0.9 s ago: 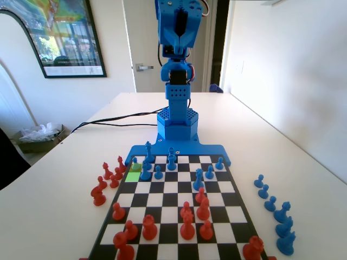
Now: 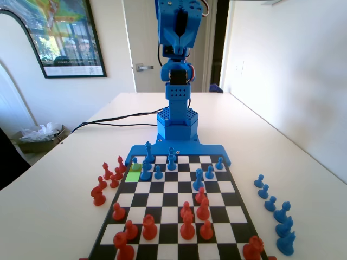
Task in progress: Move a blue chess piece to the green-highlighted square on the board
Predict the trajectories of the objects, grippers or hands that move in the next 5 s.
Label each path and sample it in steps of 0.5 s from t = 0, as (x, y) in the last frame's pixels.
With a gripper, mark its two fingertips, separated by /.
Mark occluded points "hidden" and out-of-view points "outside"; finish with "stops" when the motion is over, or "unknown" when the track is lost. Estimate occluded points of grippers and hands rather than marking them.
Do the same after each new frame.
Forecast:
gripper: (185, 68)/(184, 68) (185, 68)/(184, 68) (185, 74)/(185, 74) (171, 81)/(171, 81) (140, 105)/(140, 105) (122, 119)/(122, 119) (131, 151)/(131, 151) (135, 165)/(131, 166) (136, 171)/(131, 171) (143, 171)/(139, 171) (141, 171)/(136, 172)

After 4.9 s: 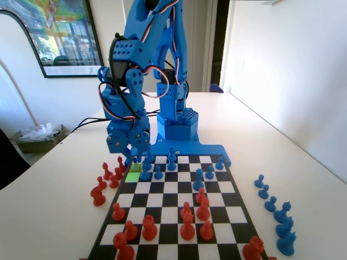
blue chess pawn: (136, 165) (135, 164) (136, 161) (134, 165) (132, 172) stops
gripper: (141, 171)/(136, 171) (140, 172)/(136, 172) (142, 169)/(141, 170) (140, 176)/(139, 176) (137, 183)/(135, 183) (136, 183)/(135, 184) (138, 183)/(133, 184) (140, 174)/(135, 175) (137, 162)/(137, 162) (158, 119)/(158, 119) (184, 77)/(184, 77)

